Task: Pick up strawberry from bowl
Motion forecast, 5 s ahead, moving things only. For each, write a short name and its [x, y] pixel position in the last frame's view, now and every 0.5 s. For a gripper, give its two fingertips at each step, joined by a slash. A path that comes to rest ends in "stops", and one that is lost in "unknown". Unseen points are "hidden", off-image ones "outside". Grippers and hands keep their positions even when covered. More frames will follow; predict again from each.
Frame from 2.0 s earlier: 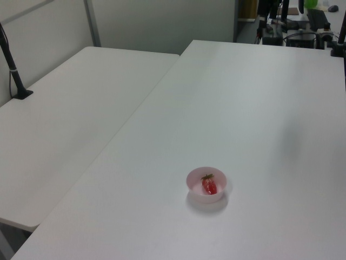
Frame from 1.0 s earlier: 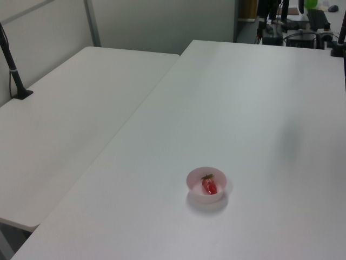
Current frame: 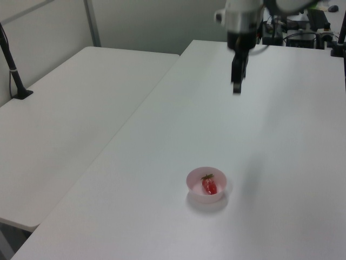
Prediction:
gripper: [242, 78]/[237, 92] [222, 132]/[214, 149] [219, 158]/[206, 175] [217, 171]/[202, 187] [217, 175]/[202, 192] [212, 170]/[196, 186] [211, 171]/[196, 186] [212, 175]/[196, 190] [213, 180]/[198, 196] [213, 185]/[199, 201] [211, 191]/[202, 202]

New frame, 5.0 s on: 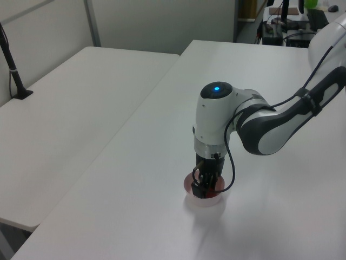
red strawberry: [207, 190] [204, 188] [202, 190] [201, 190] [202, 190] [201, 190] [199, 185] [197, 170] [203, 122] [225, 85] [247, 81]
gripper: [211, 191]/[202, 202] [205, 186]/[197, 194] [205, 182]/[196, 192] [207, 178]/[194, 193] [206, 181]/[196, 194] [204, 185]/[198, 193] [202, 181]/[196, 189] [199, 169]/[192, 176] [204, 120]/[199, 126] [228, 79]/[225, 84] [255, 78]/[253, 83]

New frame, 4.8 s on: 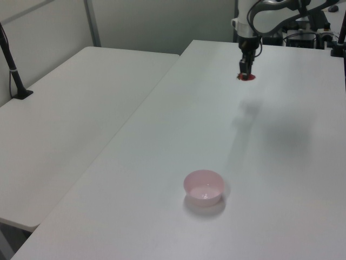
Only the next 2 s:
red strawberry: [246, 77] [249, 87] [251, 96] stops
gripper: [248, 74]/[245, 79] [255, 85]/[252, 90] [254, 78]/[248, 88] [265, 33]/[255, 43] [272, 13]/[259, 20]

